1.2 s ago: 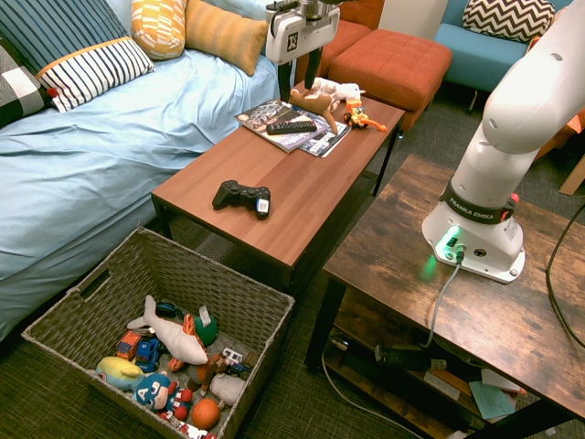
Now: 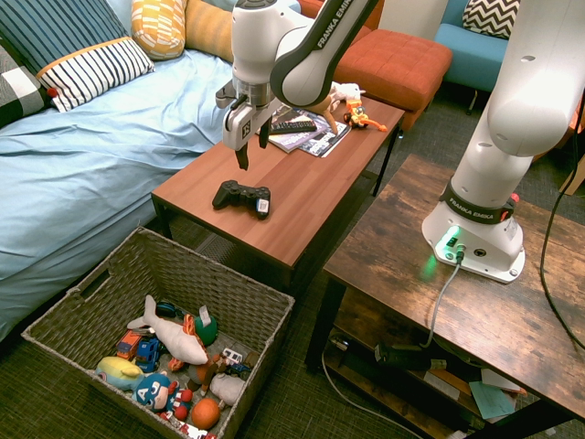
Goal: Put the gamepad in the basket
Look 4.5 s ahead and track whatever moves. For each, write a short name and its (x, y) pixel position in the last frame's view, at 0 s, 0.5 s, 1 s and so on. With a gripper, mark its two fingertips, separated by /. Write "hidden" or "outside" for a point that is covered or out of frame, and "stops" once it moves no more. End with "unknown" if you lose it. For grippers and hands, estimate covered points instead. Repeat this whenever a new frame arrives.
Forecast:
black gamepad: (242, 198) (242, 198) (242, 198) (242, 198) (237, 191) (229, 180) (203, 186) (155, 243) (157, 300) (161, 308)
robot gripper: (244, 169)/(263, 147) (236, 187)/(254, 164) (234, 203)/(251, 183) (233, 209)/(249, 189) (227, 202)/(243, 182) (219, 190)/(234, 171) (192, 194)/(208, 175) (141, 253)/(157, 232) (142, 312)/(157, 290) (147, 320)/(161, 298)

